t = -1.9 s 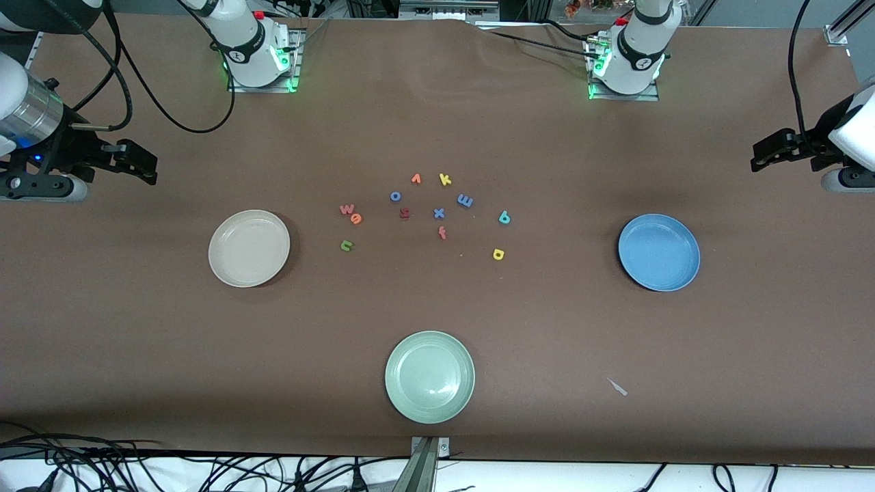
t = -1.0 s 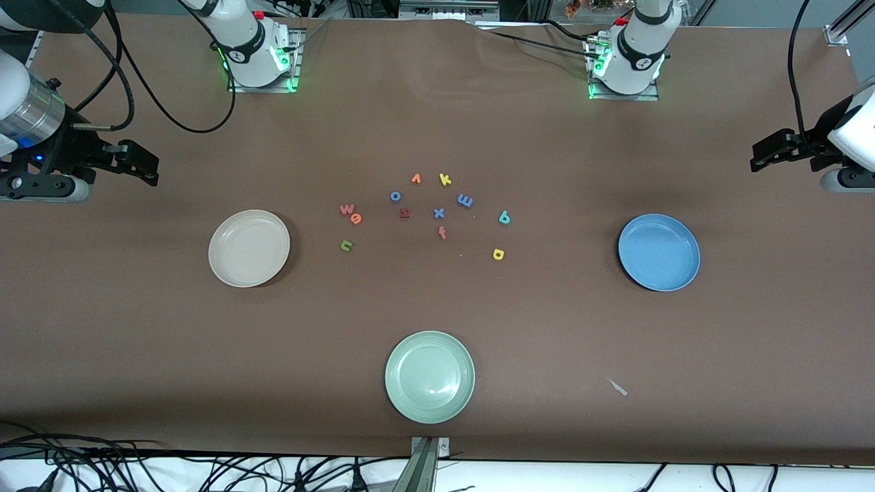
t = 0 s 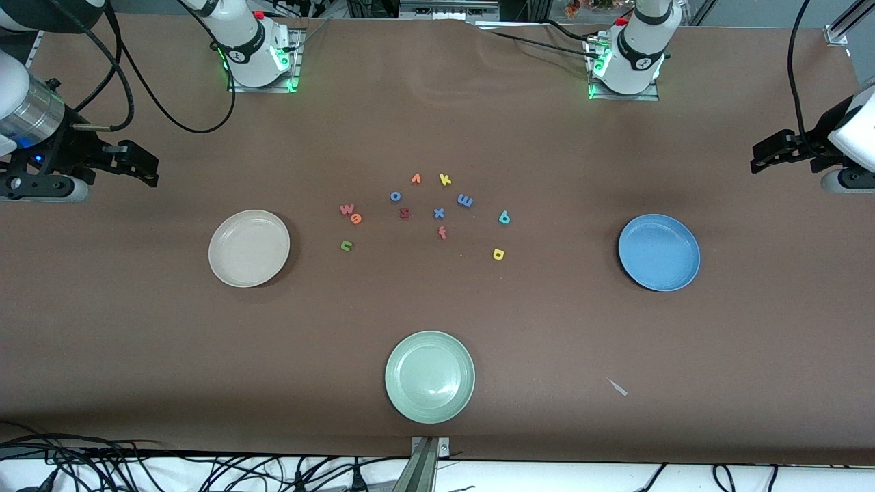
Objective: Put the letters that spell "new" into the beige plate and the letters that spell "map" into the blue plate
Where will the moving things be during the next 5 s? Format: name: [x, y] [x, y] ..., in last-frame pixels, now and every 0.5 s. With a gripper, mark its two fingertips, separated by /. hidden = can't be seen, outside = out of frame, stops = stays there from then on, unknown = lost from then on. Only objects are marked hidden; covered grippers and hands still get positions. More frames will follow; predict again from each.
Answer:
robot's left gripper: [754, 167]/[810, 167] [753, 168]/[809, 168] [753, 168]/[809, 168] [753, 168]/[809, 168] [753, 168]/[809, 168] [753, 168]/[809, 168] [753, 168]/[808, 168] [752, 168]/[808, 168] [751, 169]/[807, 168] [751, 169]/[807, 168] [712, 185]/[765, 188]
robot's right gripper: [97, 180]/[154, 182] [97, 181]/[154, 182] [97, 181]/[154, 182] [97, 181]/[155, 182] [98, 180]/[155, 182] [100, 180]/[157, 182] [100, 180]/[157, 182] [100, 184]/[157, 185] [99, 187]/[156, 188] [113, 190]/[170, 190] [120, 189]/[176, 187]

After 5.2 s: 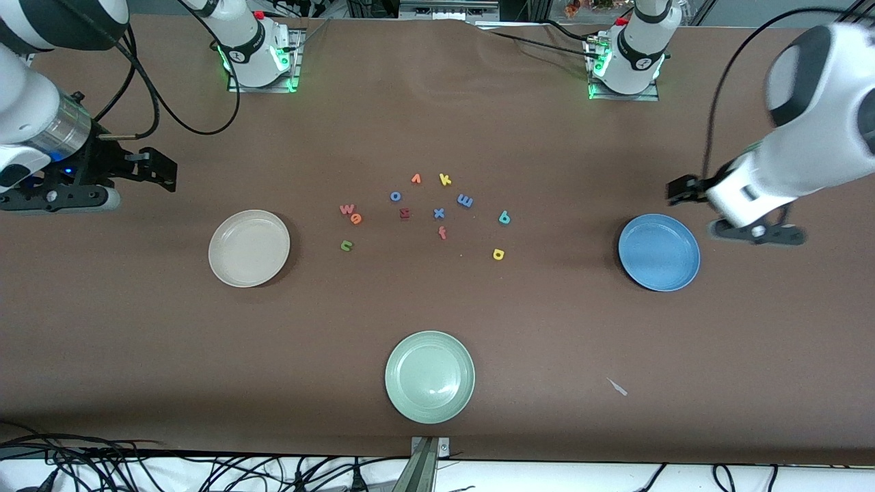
robot's left gripper: [671, 201]/[721, 206] [553, 241]/[595, 248] [491, 254]/[528, 260] [482, 254]/[514, 258] [484, 252]/[508, 255] [490, 253]/[503, 255] [504, 256]/[515, 257] [577, 248]/[588, 251] [642, 249]/[653, 254] [651, 246]/[665, 252] [614, 235]/[651, 245]
robot's right gripper: [116, 190]/[172, 187] [148, 207]/[198, 201] [247, 229]/[289, 230] [296, 225]/[333, 229] [326, 231]/[359, 240] [332, 238]/[364, 247] [335, 241]/[364, 249] [346, 246]/[357, 249] [320, 253]/[330, 255] [250, 246]/[262, 246] [250, 229]/[262, 229]

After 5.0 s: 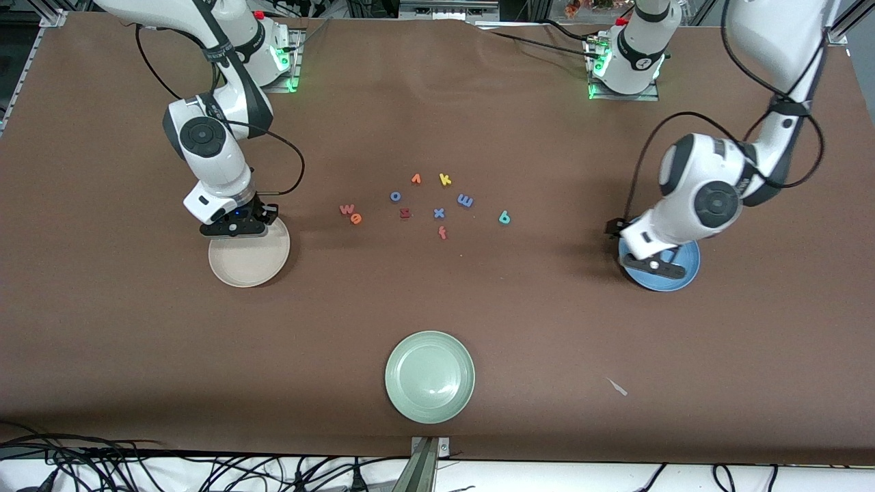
teal letter p: [505, 217] [505, 217] [505, 217] hidden hidden hidden hidden hidden hidden [666, 268] [666, 268]
robot's left gripper: [610, 235]/[647, 244] [537, 221]/[573, 227] [494, 208]/[526, 212] [493, 210]/[519, 214] [498, 216]/[508, 217] [515, 221]/[525, 222] [592, 239]/[603, 242] [656, 247]/[667, 252] [621, 245]/[655, 250] [547, 247]/[582, 237] [489, 224]/[516, 204]
robot's right gripper: [250, 229]/[262, 229] [254, 225]/[284, 226] [316, 205]/[344, 209] [342, 213]/[368, 218] [348, 217]/[373, 222] [346, 220]/[369, 224] [347, 220]/[369, 224] [354, 220]/[367, 222] [346, 222]/[357, 223] [259, 243]/[271, 242] [238, 245]/[251, 243]

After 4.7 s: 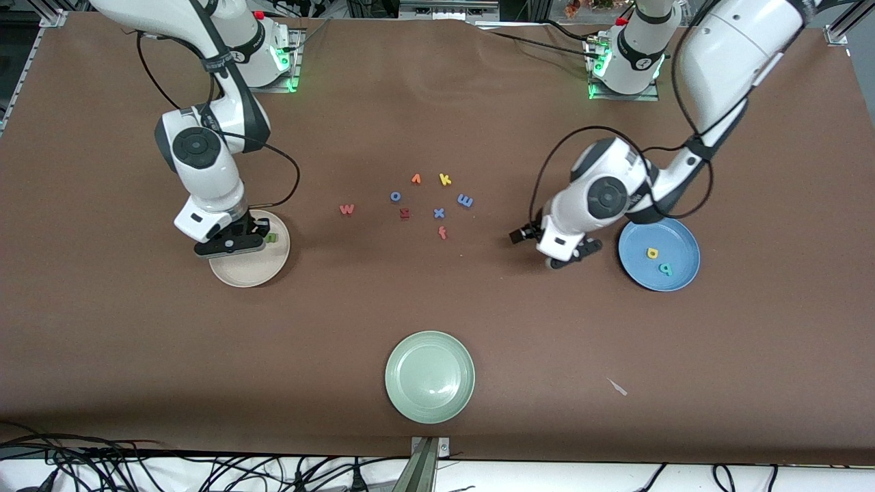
blue letter m: [465, 200] [465, 200] hidden hidden hidden hidden hidden hidden hidden hidden [643, 261]
robot's left gripper: [517, 237]/[549, 223] [474, 215]/[497, 192] [460, 211]/[479, 185] [457, 213]/[470, 194] [460, 209]/[465, 201] [483, 216]/[490, 209] [540, 236]/[550, 233] [609, 248]/[620, 249] [650, 250]/[665, 254] [660, 252]/[700, 257] [710, 232]/[756, 231]
robot's right gripper: [240, 249]/[252, 247] [238, 245]/[255, 242] [273, 231]/[299, 230] [317, 211]/[347, 214] [337, 205]/[366, 209] [338, 206]/[366, 209] [336, 206]/[364, 209] [339, 209]/[359, 211] [343, 211]/[357, 212] [289, 225]/[304, 225] [246, 235]/[262, 233]

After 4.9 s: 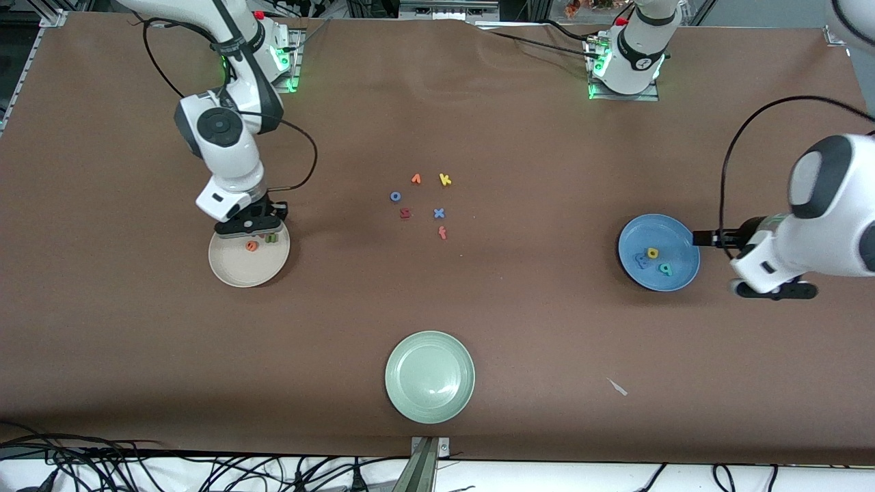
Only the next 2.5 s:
robot's left gripper: [697, 237]/[743, 238] [750, 208]/[800, 200] [755, 176]/[811, 169] stops
robot's right gripper: [256, 233]/[272, 231] [243, 235]/[261, 233] [234, 233]/[268, 229] [243, 226]/[280, 224] [206, 205]/[257, 201] [138, 197]/[191, 198]

